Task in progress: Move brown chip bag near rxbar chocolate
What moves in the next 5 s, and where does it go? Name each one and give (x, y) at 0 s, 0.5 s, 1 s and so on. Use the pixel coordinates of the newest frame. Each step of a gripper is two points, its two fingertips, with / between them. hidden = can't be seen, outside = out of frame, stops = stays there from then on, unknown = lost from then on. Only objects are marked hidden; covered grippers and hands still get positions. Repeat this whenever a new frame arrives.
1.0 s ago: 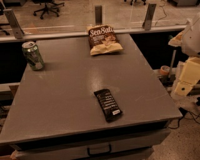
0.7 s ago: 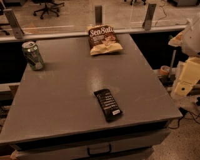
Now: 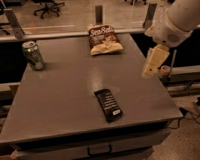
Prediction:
brown Sea Salt chip bag: (104, 40) (104, 40) (104, 40) (104, 40) (104, 40) (104, 40) (104, 40) (104, 43) (104, 49) (108, 56) (111, 60)
robot gripper with yellow fingers: (145, 33)/(146, 76) (131, 31)/(131, 64) (117, 30)/(117, 53) (107, 30)/(107, 47) (106, 32)/(105, 50) (106, 39)/(106, 53) (108, 43)/(108, 52) (110, 47)/(112, 51) (114, 48)/(116, 52) (121, 57)/(123, 61) (126, 64)/(128, 69)

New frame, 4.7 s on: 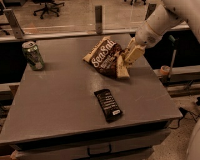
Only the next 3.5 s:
brown Sea Salt chip bag: (109, 58) (112, 61) (113, 64) (114, 65) stops
robot gripper with yellow fingers: (123, 59)/(126, 64) (127, 66)/(130, 71) (128, 66)/(134, 77) (127, 62)/(138, 80) (124, 54)/(142, 80) (122, 49)/(144, 81) (132, 43)/(150, 77) (142, 37)/(157, 72)

